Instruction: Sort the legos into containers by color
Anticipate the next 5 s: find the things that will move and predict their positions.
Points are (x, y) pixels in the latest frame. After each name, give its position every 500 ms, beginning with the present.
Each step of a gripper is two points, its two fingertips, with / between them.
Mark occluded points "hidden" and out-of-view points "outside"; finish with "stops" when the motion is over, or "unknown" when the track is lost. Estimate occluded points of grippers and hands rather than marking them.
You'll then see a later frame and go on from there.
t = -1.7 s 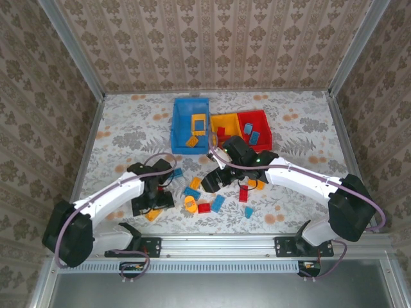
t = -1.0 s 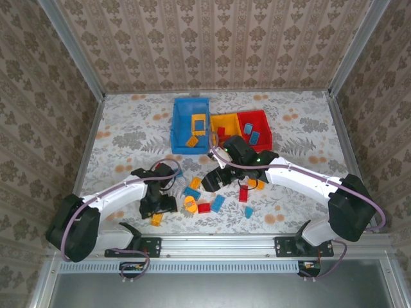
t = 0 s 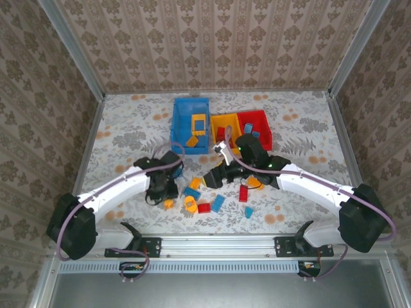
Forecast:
orange rectangular lego brick: (168, 201) (174, 173) (181, 145) (184, 133) (183, 133) (183, 133) (183, 133) hidden hidden hidden (183, 133)
long red lego brick: (243, 193) (243, 193) (243, 193) (244, 193) (245, 193) (245, 193) (239, 175) (227, 130) stops
robot's left gripper: (164, 199)/(171, 198) (180, 136)/(187, 134) (181, 129)/(191, 129) (181, 125)/(193, 125) (180, 146)/(195, 145) (185, 165)/(199, 167) (183, 158)/(197, 160) (183, 129)/(197, 127) (183, 127)/(197, 125) (182, 131)/(197, 129) (185, 159)/(199, 160)
robot's right gripper: (202, 180)/(211, 172) (216, 131)/(231, 129) (219, 127)/(234, 126) (230, 141)/(245, 141) (238, 187)/(253, 187) (239, 195)/(250, 196) (235, 174)/(240, 175) (225, 126)/(231, 126) (225, 125)/(233, 125) (223, 122)/(233, 122) (242, 168)/(255, 168)

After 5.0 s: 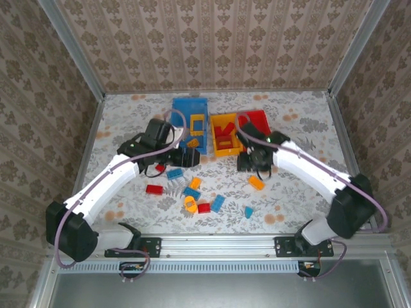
small rounded blue lego: (249, 212) (249, 212) (250, 189) (252, 160) (254, 131) (254, 134) (254, 137) hidden hidden hidden hidden
robot's left gripper: (185, 158)/(199, 159) (188, 182)/(202, 187) (188, 181)/(202, 187) (190, 174)/(204, 180) (201, 136)/(216, 138) (203, 134)/(218, 135) (207, 141)/(221, 143) (234, 170)/(249, 177) (241, 177)/(260, 175) (245, 187)/(261, 177) (253, 186)/(260, 181)
robot's right gripper: (242, 167)/(255, 167) (243, 209)/(259, 211) (245, 211)/(256, 214) (248, 192)/(255, 194) (252, 126)/(258, 128) (252, 122)/(260, 123) (250, 116)/(262, 118) (266, 138)/(281, 141) (275, 150)/(291, 154) (276, 152)/(293, 156) (276, 155)/(292, 159)

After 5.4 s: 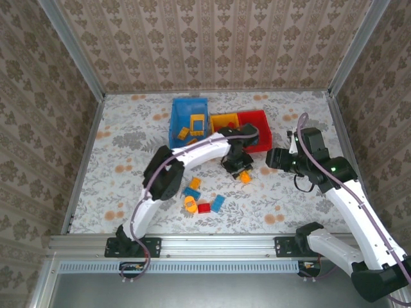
orange rectangular lego brick: (244, 176) (205, 142) (184, 123) (186, 124) (186, 125) hidden hidden (183, 119) (183, 119) hidden hidden
long blue lego brick: (218, 203) (218, 203) (218, 203) (218, 203) (218, 203) (218, 203) (218, 203) (218, 203) (217, 204) (230, 180) (246, 149)
robot's left gripper: (240, 177)/(246, 174) (183, 133)/(189, 130) (180, 117)/(186, 117) (180, 120)/(188, 120) (179, 120)/(189, 120) (182, 113)/(195, 113) (168, 144)/(184, 144) (170, 175)/(184, 182) (174, 177)/(187, 184) (175, 176)/(189, 183) (196, 153)/(209, 159)
robot's right gripper: (270, 157)/(285, 159) (225, 151)/(239, 149) (213, 133)/(226, 134) (202, 127)/(215, 126) (192, 131)/(206, 125) (205, 141)/(220, 134) (218, 180)/(233, 174) (219, 191)/(235, 196) (215, 196)/(226, 204) (216, 196)/(221, 201) (253, 143)/(260, 146)

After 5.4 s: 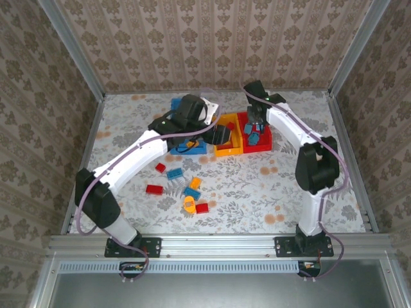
small square red lego: (160, 167) (160, 167) (160, 167) (160, 167) (160, 167) (160, 167) (160, 167) (180, 141) (203, 136) (225, 131) (231, 134)
robot's left gripper: (214, 131)/(228, 135) (219, 128)/(232, 131) (226, 124)/(240, 128) (182, 138)/(197, 138) (145, 170)/(159, 160) (153, 173)/(164, 163) (156, 170)/(161, 165) (175, 143)/(182, 139) (221, 121)/(228, 120) (223, 125)/(233, 124) (214, 121)/(226, 119)
robot's right gripper: (257, 118)/(264, 119) (253, 120)/(261, 120) (251, 118)/(263, 118) (233, 139)/(249, 137) (193, 170)/(206, 161) (190, 171)/(202, 161) (191, 169)/(203, 160) (220, 135)/(235, 133) (242, 123)/(258, 127) (239, 126)/(254, 130) (234, 136)/(249, 135)

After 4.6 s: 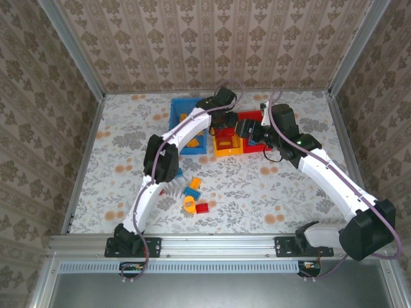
short orange lego brick: (195, 183) (195, 183) (195, 183) (195, 183) (196, 182) (188, 145) (187, 136) stops
robot's left gripper: (222, 125)/(234, 124) (208, 117)/(221, 115) (173, 150)/(188, 149) (186, 180)/(202, 185) (193, 181)/(199, 183) (187, 143)/(193, 143) (187, 132)/(192, 132) (183, 135)/(195, 136) (160, 140)/(175, 138) (133, 165)/(150, 158) (131, 169)/(148, 161)
robot's right gripper: (238, 127)/(253, 130) (228, 142)/(244, 140) (205, 170)/(221, 165) (217, 179)/(231, 173) (217, 181)/(232, 175) (213, 169)/(228, 164) (210, 145)/(226, 142) (210, 150)/(226, 147) (193, 184)/(207, 171) (181, 180)/(194, 164) (175, 175)/(185, 162)

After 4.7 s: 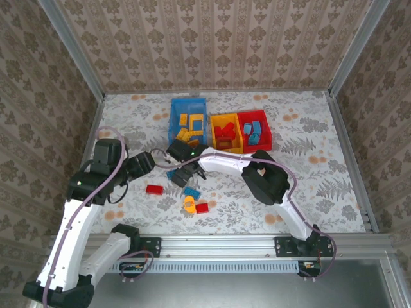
blue rectangular lego brick: (175, 174) (171, 171) (171, 170) (191, 157) (237, 133) (256, 130) (249, 135) hidden hidden (247, 138) (247, 138)
robot's left gripper: (133, 168)/(150, 160) (131, 170)/(147, 162) (130, 170)/(147, 163) (133, 170)/(149, 163) (186, 146)/(202, 145) (211, 134)/(226, 135) (209, 136)/(224, 137) (181, 168)/(197, 170) (179, 204)/(197, 205) (182, 206)/(196, 205) (185, 204)/(194, 203)
robot's right gripper: (180, 179)/(191, 163) (174, 175)/(184, 162) (170, 175)/(177, 166) (178, 174)/(182, 170) (244, 143)/(250, 143) (255, 131)/(260, 133) (249, 129)/(258, 133) (229, 150)/(243, 148) (220, 186)/(233, 180) (218, 193)/(228, 185) (219, 194)/(229, 186)

